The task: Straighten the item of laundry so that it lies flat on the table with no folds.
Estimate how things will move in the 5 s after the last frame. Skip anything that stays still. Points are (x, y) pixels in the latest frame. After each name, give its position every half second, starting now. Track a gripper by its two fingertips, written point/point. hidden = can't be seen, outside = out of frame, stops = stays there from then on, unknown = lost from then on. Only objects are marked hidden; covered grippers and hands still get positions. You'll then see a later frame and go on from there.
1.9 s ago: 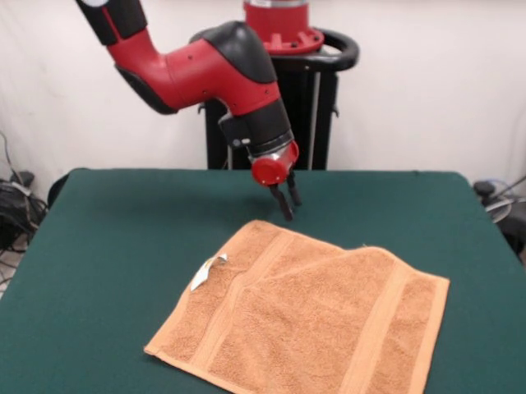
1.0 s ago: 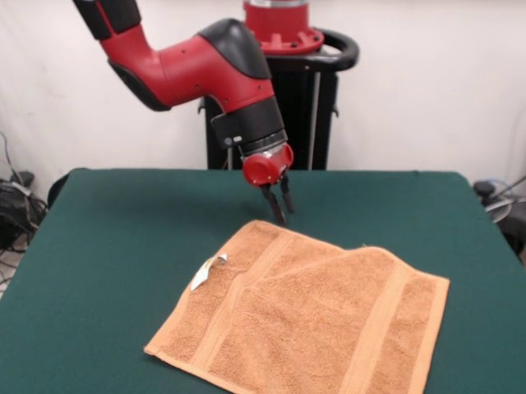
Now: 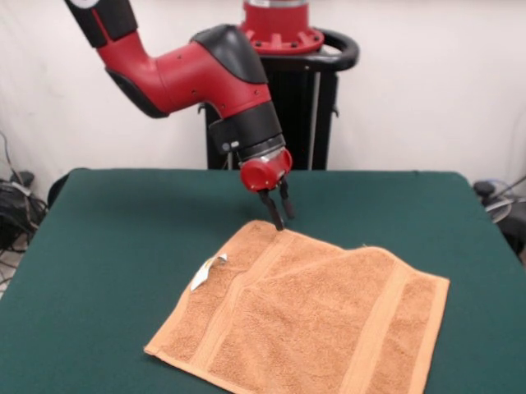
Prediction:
gripper: (298, 214)/(292, 222) (298, 224)/(292, 232) (297, 225)/(290, 233) (291, 229)/(291, 229) (291, 229)/(291, 229) (285, 230)/(285, 230) (288, 223)/(288, 223) (299, 222)/(299, 222) (299, 223)/(299, 223) (297, 217)/(288, 228) (295, 217)/(285, 228)

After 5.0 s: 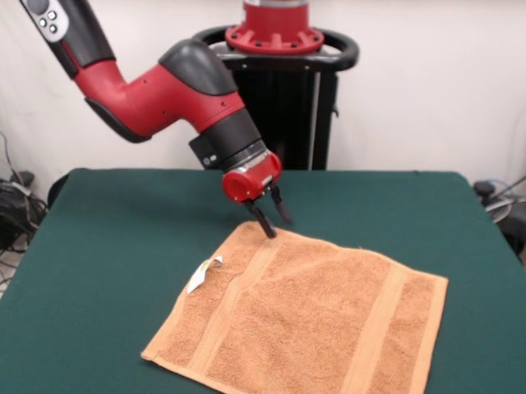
gripper: (295, 217)/(285, 228) (294, 220)/(286, 228) (285, 226)/(277, 231) (292, 226)/(286, 230) (311, 220)/(309, 226) (319, 216)/(317, 222) (306, 216)/(302, 223) (301, 219)/(297, 224) (295, 221)/(289, 224) (293, 221)/(287, 224) (297, 229)/(292, 233)

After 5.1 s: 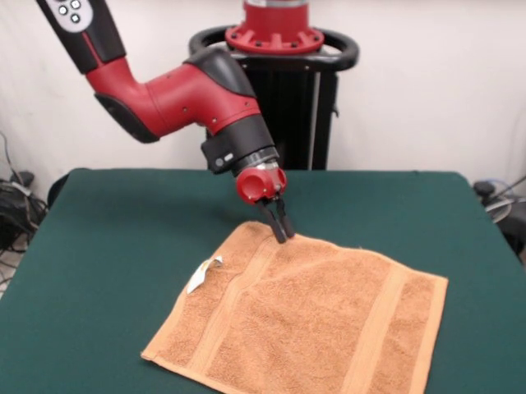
gripper: (298, 232)/(293, 235) (296, 237)/(292, 242) (298, 238)/(293, 243) (298, 239)/(295, 242) (294, 240)/(294, 240) (288, 240)/(288, 240) (284, 239)/(279, 243) stops

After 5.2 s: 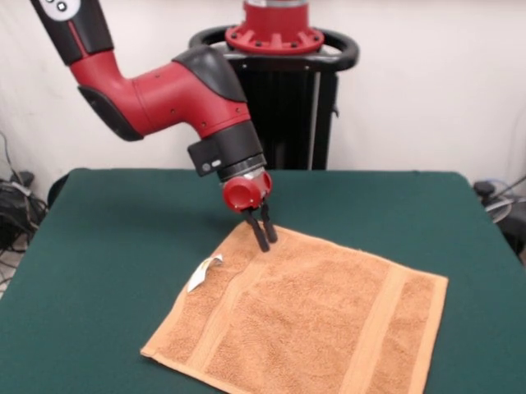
orange towel: (306, 322) (304, 320) (302, 318) (300, 315) (299, 313) (298, 312) (297, 312) (295, 308) (290, 300) stops
gripper: (280, 237)/(276, 244) (272, 236)/(267, 242) (268, 234)/(262, 241) (264, 232)/(258, 240) (263, 232)/(258, 239) (263, 230)/(258, 238) (262, 229)/(258, 238) (259, 227)/(255, 235) (252, 222)/(251, 230) stops

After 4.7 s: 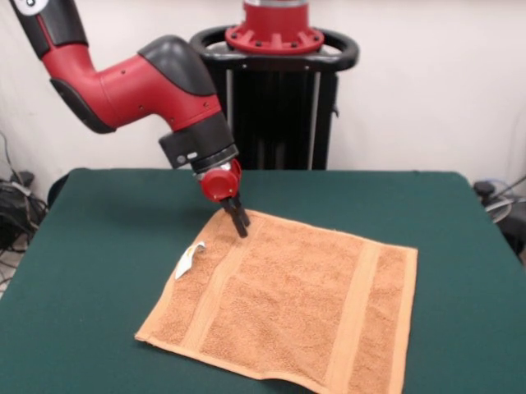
orange towel: (290, 300) (290, 300) (289, 299) (289, 299) (289, 299) (289, 298) (288, 298) (287, 297) (286, 296) (279, 292) (273, 288)
gripper: (253, 221)/(253, 229) (253, 221)/(256, 228) (253, 220)/(258, 226) (253, 221)/(259, 227) (251, 221)/(255, 230) (249, 221)/(251, 230) (249, 221)/(251, 230) (248, 221)/(249, 230) (246, 220)/(248, 230) (233, 218)/(235, 228) (222, 216)/(224, 226)

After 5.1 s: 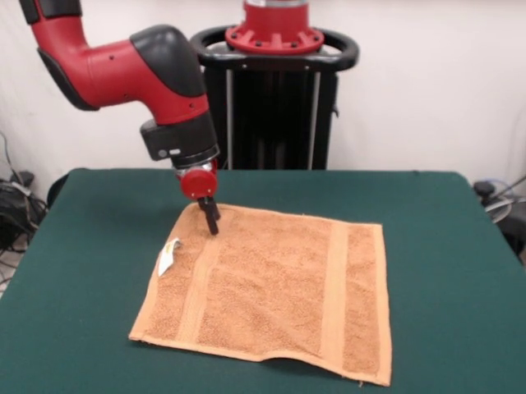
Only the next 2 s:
orange towel: (272, 287) (270, 286) (270, 286) (264, 283) (247, 273)
gripper: (221, 216)/(222, 226) (218, 216)/(219, 226) (218, 216)/(219, 226) (206, 213)/(206, 223) (144, 196)/(138, 206)

